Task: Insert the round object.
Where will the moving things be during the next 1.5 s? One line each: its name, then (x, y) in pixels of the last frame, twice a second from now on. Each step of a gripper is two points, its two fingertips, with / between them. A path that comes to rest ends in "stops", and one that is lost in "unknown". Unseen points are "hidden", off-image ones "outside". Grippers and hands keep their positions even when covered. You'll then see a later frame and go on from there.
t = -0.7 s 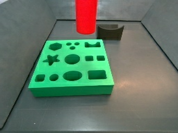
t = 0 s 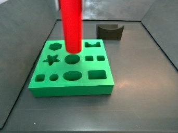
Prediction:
red cylinder: (72, 20) (68, 31) (68, 36) (73, 41)
robot gripper: (58, 11)/(83, 11) (55, 22)/(79, 22) (56, 28)/(78, 29) (63, 33)/(84, 34)

